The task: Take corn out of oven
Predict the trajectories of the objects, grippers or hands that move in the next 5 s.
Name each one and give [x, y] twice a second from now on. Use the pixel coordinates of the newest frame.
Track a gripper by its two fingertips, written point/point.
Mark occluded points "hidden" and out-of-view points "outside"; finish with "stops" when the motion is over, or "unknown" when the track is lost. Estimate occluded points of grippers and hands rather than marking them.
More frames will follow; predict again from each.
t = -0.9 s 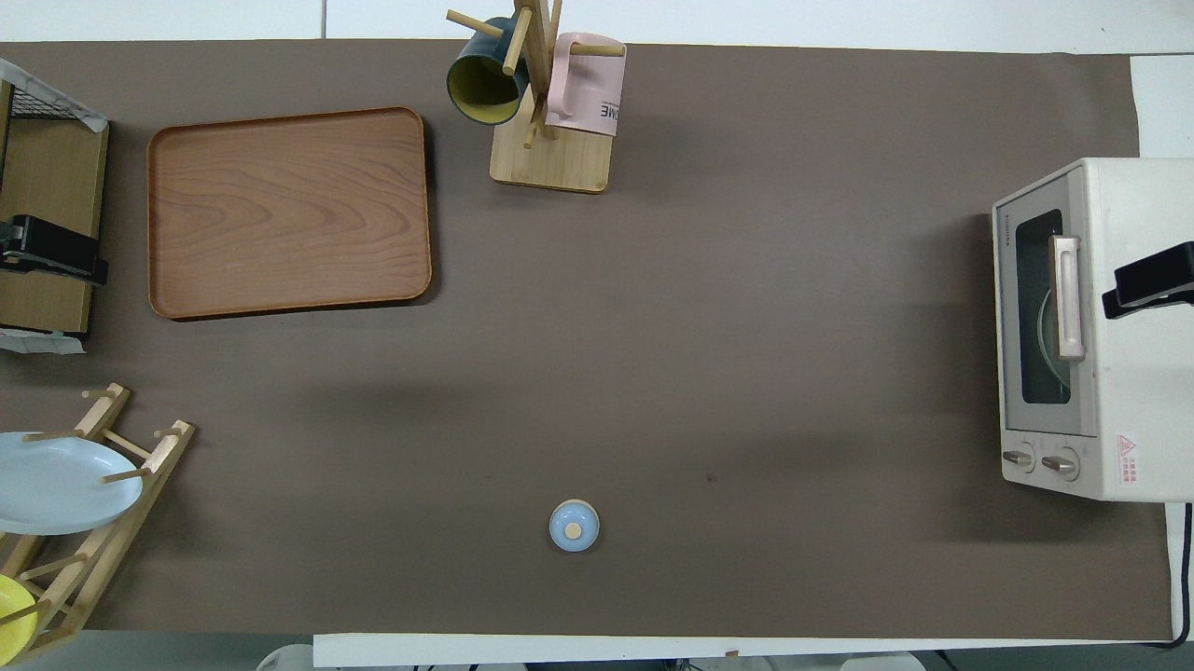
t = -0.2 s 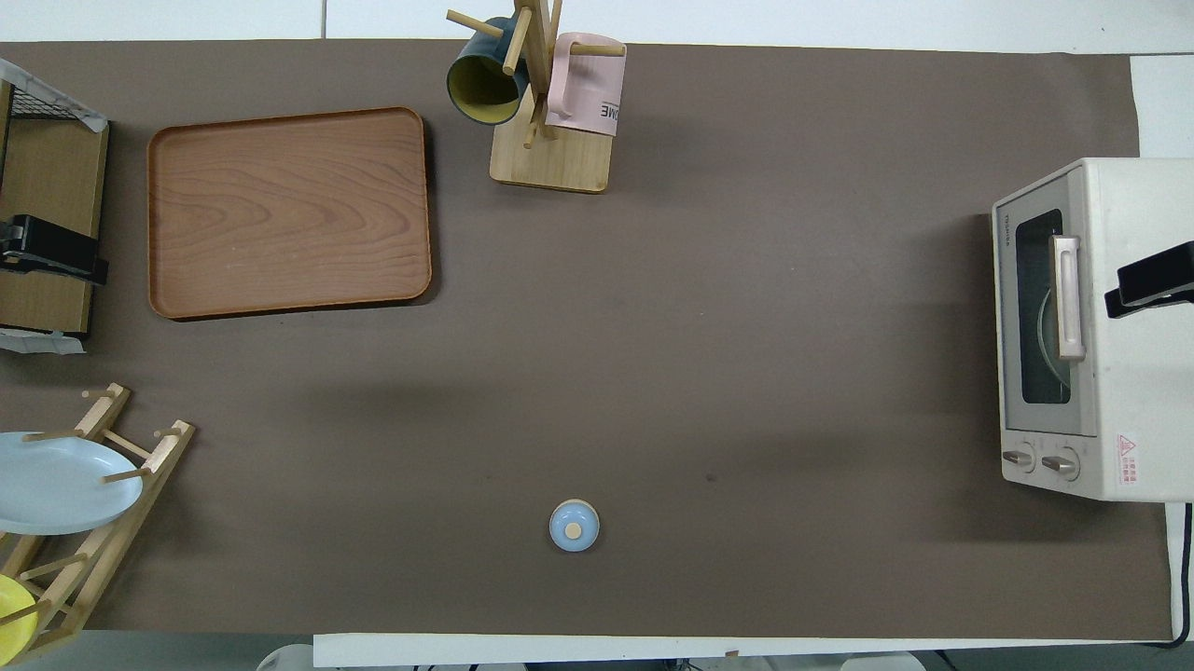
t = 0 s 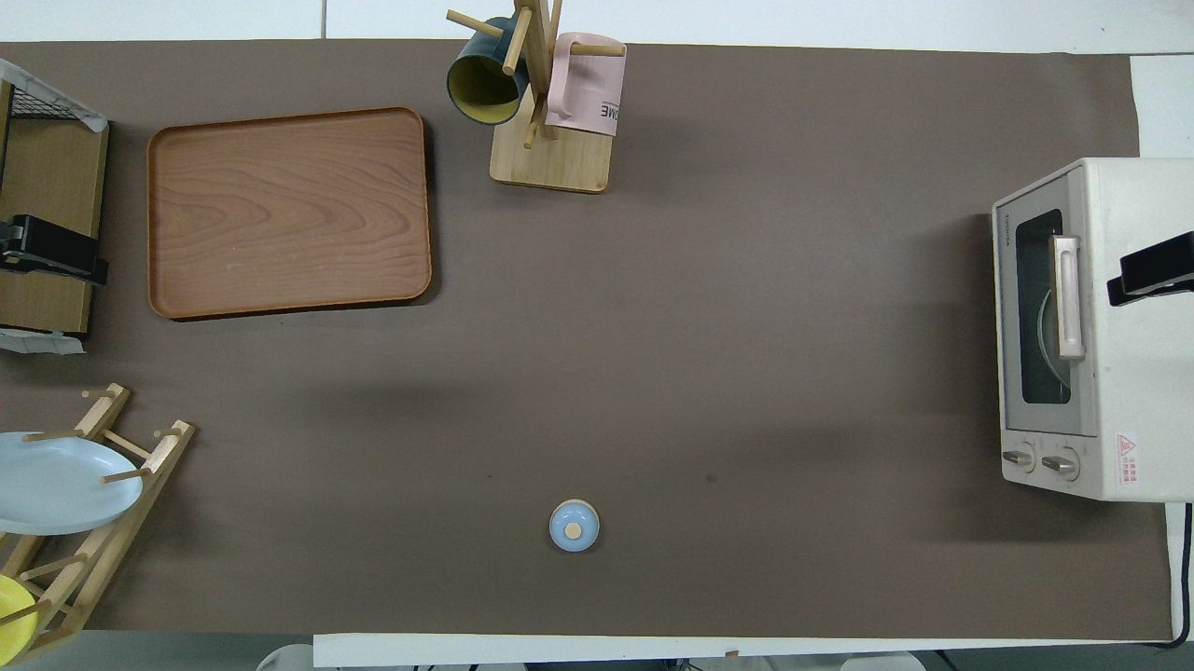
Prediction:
toaster oven door with glass window: [1043, 304] [1043, 304] [1043, 304] [1036, 304] [1017, 305] [982, 309] [942, 315] stops
light green plate: [1090, 335] [1090, 335] [1090, 335] [1090, 335] hidden hidden [1051, 339] [1043, 339] [1029, 339] [1028, 339] hidden
robot's right gripper: outside/[1115, 295] [1126, 285]/[1104, 285] [1095, 283]/[1094, 283] [1072, 287]/[1071, 287] [1060, 288]/[1059, 289] [930, 290]/[929, 290] [866, 278]/[863, 278] [908, 272]/[875, 267] [971, 303]/[930, 293] [966, 316]/[942, 311] [953, 315]/[950, 314]

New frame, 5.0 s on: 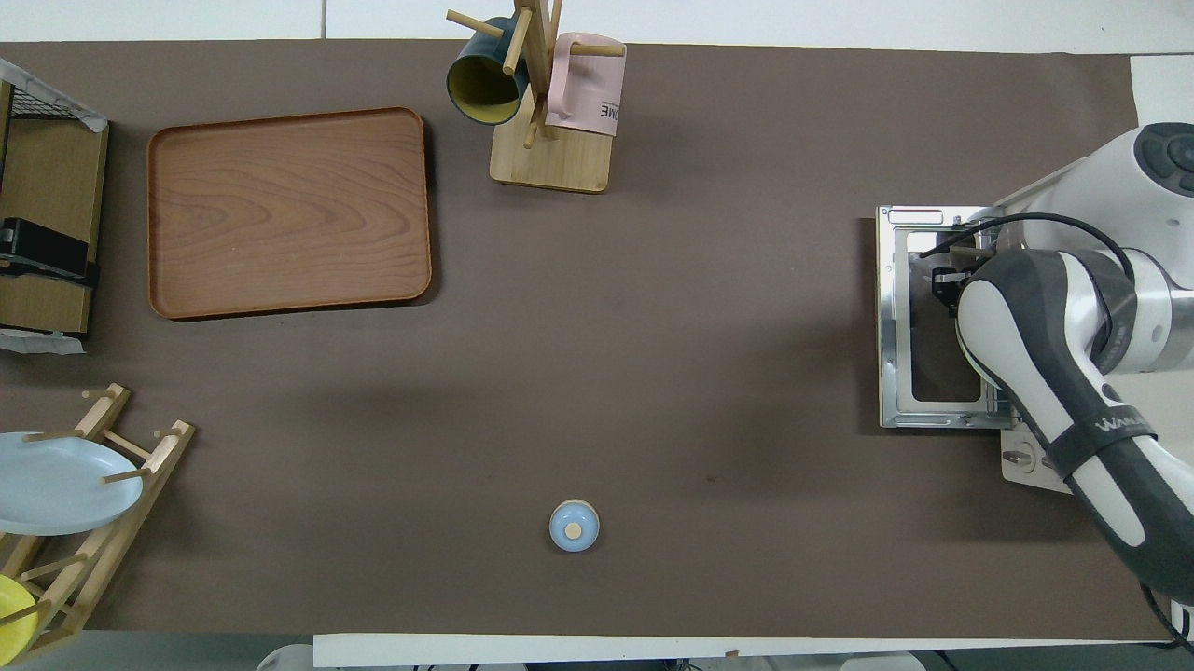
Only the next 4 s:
toaster oven door with glass window: [940, 317] [940, 317] [940, 317] [940, 317] [940, 317] [940, 317] [940, 317] [995, 308] [1034, 304]
light green plate: hidden [670, 321] [605, 327] [582, 332] stops
yellow corn cob: hidden [679, 326] [621, 329] [597, 334] [597, 334] [597, 334] [426, 244] [303, 211] [267, 209]
robot's left gripper: [82, 275]/outside [38, 277]/outside outside [300, 311]/[212, 310] [573, 337]/[500, 331] [606, 333]/[561, 332] [472, 251]/[433, 256] [293, 196]/[242, 200] [148, 207]/[53, 221]
robot's right gripper: [952, 313]/[948, 312] [745, 282]/[743, 281] [543, 300]/[541, 299] [564, 276]/[526, 254] [762, 243]/[746, 239] [848, 296]/[848, 296] [864, 299]/[863, 298] [915, 286]/[913, 287] [1099, 265]/[1066, 264]

